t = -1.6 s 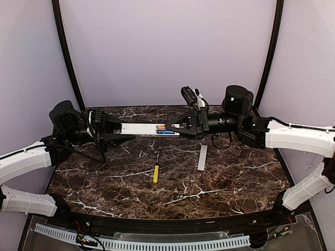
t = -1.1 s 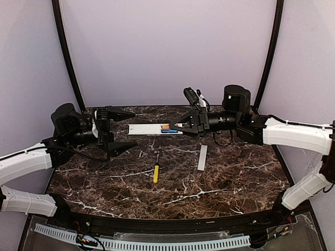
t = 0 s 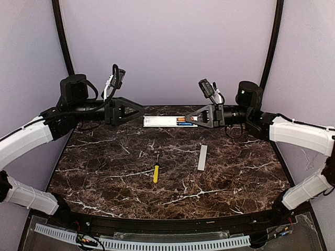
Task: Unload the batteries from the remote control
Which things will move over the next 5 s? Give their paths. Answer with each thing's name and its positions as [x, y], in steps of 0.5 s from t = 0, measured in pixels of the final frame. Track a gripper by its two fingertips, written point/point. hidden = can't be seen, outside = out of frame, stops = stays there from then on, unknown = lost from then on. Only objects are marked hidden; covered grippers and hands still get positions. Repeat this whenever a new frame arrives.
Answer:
white remote control with batteries: [171, 121] [169, 121] [168, 121] [167, 121] [166, 121] [166, 122] [165, 123] [165, 122] [164, 122] [153, 120] [127, 115]
left gripper: [145, 110]/[143, 111] [151, 115]/[149, 115] [158, 120]/[155, 119] [161, 122]/[159, 121] [162, 123]/[160, 121] [162, 123]/[161, 121] [163, 122]/[162, 121] [163, 122]/[162, 121] [163, 122]/[162, 121] [152, 120]/[151, 119] [128, 116]/[126, 114]
right gripper: [185, 118]/[186, 117] [183, 118]/[184, 117] [182, 118]/[183, 117] [181, 118]/[182, 117] [181, 118]/[182, 117] [180, 118]/[181, 117] [179, 119]/[180, 118] [178, 119]/[179, 117] [178, 118]/[179, 116] [173, 120]/[175, 118] [160, 142]/[164, 138]

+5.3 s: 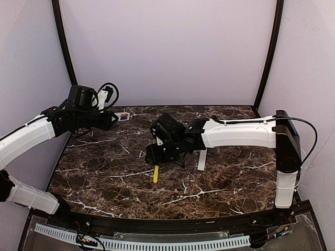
white remote control with batteries: [116, 117] [113, 116] [114, 117] [118, 133] [126, 158] [131, 171] [132, 175] stops
yellow-handled screwdriver: [157, 169] hidden hidden [158, 169] [156, 170] [155, 171] [155, 171] hidden [155, 171] [156, 161] [157, 144]
left gripper: [119, 118]/[116, 116] [116, 117]/[114, 115] [117, 118]/[115, 116] [120, 134]/[118, 131] [127, 159]/[126, 156] [129, 172]/[131, 169] [123, 175]/[130, 171] [115, 173]/[126, 170] [111, 168]/[122, 165] [114, 155]/[121, 153] [124, 138]/[126, 135]
right gripper: [148, 164]/[154, 161] [151, 182]/[161, 179] [154, 183]/[163, 180] [161, 177]/[164, 172] [169, 173]/[165, 167] [172, 174]/[166, 169] [171, 175]/[163, 170] [164, 180]/[156, 174] [162, 185]/[154, 178] [163, 174]/[159, 169] [165, 155]/[163, 151]

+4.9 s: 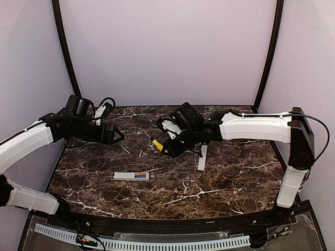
yellow-handled screwdriver: [157, 144] [156, 145] [155, 150] [154, 150] [154, 151] [154, 151] [157, 144] [162, 132] [163, 125] stops
left gripper: [122, 139]/[125, 136] [136, 132]/[137, 130] [146, 135]/[145, 133] [148, 143]/[148, 139] [149, 148]/[150, 144] [150, 148]/[150, 146] [153, 142]/[153, 140] [158, 131]/[157, 129] [159, 124]/[158, 123] stops
right gripper: [165, 155]/[163, 151] [166, 156]/[165, 153] [167, 159]/[166, 157] [166, 160]/[165, 158] [165, 161]/[165, 158] [164, 160]/[164, 157] [164, 151]/[164, 148] [163, 135]/[165, 133] [162, 129]/[164, 127] stops

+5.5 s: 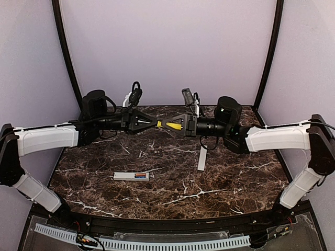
white remote control with batteries: [131, 176] [131, 176] [131, 176] [131, 176] [131, 176] [131, 176] [131, 176] [131, 176] [134, 177] [145, 179] [161, 184]
yellow-handled screwdriver: [163, 124] [163, 125] [163, 127] [171, 130] [184, 135] [191, 140] [194, 142] [198, 143] [200, 144] [204, 143] [211, 144]
left gripper: [158, 123]/[158, 122] [158, 124]/[157, 122] [157, 124]/[156, 123] [148, 132]/[146, 130] [129, 153]/[131, 150] [118, 175]/[127, 169] [122, 181]/[125, 173] [126, 181]/[127, 172] [130, 182]/[130, 173] [142, 184]/[141, 176] [158, 189]/[157, 179]
right gripper: [161, 124]/[162, 123] [161, 125]/[162, 124] [162, 127]/[163, 125] [170, 130]/[171, 129] [183, 135]/[184, 134] [189, 140]/[190, 139] [192, 143]/[193, 141] [196, 144]/[197, 142] [199, 144]/[200, 143] [203, 144]/[204, 142] [209, 144]/[210, 143]

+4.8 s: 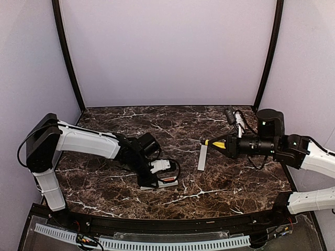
white remote control with batteries: [159, 184] [162, 184] [162, 184] [162, 184] [162, 184] [162, 184] [163, 184] [165, 166] [154, 155] stops
yellow-handled screwdriver: [210, 143] [210, 145] [206, 145] [202, 145] [203, 145] [203, 144] [204, 144] [206, 146] [206, 145] [204, 147] [199, 149]
left gripper: [156, 188]/[155, 179] [158, 190]/[156, 179] [154, 193]/[151, 180] [149, 196]/[146, 180] [152, 188]/[148, 180] [156, 189]/[153, 180] [159, 188]/[157, 180] [159, 171]/[158, 162] [151, 160]/[149, 151] stops
right gripper: [208, 143]/[209, 142] [208, 145]/[209, 144] [204, 146]/[205, 144] [200, 146]/[201, 144] [201, 145]/[202, 144] [201, 145]/[202, 143] [202, 144]/[203, 143] [204, 147]/[205, 145] [204, 146]/[205, 144] [202, 148]/[203, 146] [198, 149]/[198, 148]

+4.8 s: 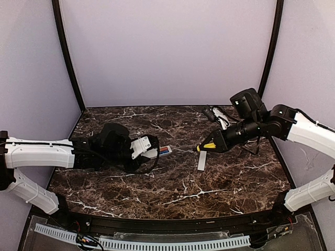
white remote control with batteries: [154, 153] [155, 155] [154, 159] [154, 159] [154, 159] [154, 158] [153, 158] [153, 159] [152, 161] [151, 164] [151, 166]
yellow-handled screwdriver: [201, 148] [196, 151] [189, 150] [185, 153] [184, 153] [185, 152] [185, 153] [183, 153] [182, 154] [181, 157] [184, 160]
left gripper: [151, 159]/[149, 150] [151, 160]/[150, 151] [150, 164]/[149, 156] [150, 164]/[148, 156] [150, 164]/[148, 155] [149, 164]/[148, 155] [149, 163]/[148, 155] [150, 164]/[148, 156] [149, 166]/[148, 157] [149, 168]/[148, 159] [147, 171]/[146, 162]
right gripper: [199, 149]/[200, 147] [195, 151]/[195, 150] [187, 151]/[187, 149] [183, 154]/[183, 151] [183, 153]/[183, 151] [184, 153]/[183, 151] [184, 153]/[183, 151] [182, 154]/[182, 152] [181, 155]/[180, 153] [180, 158]/[179, 156] [182, 161]/[182, 159]

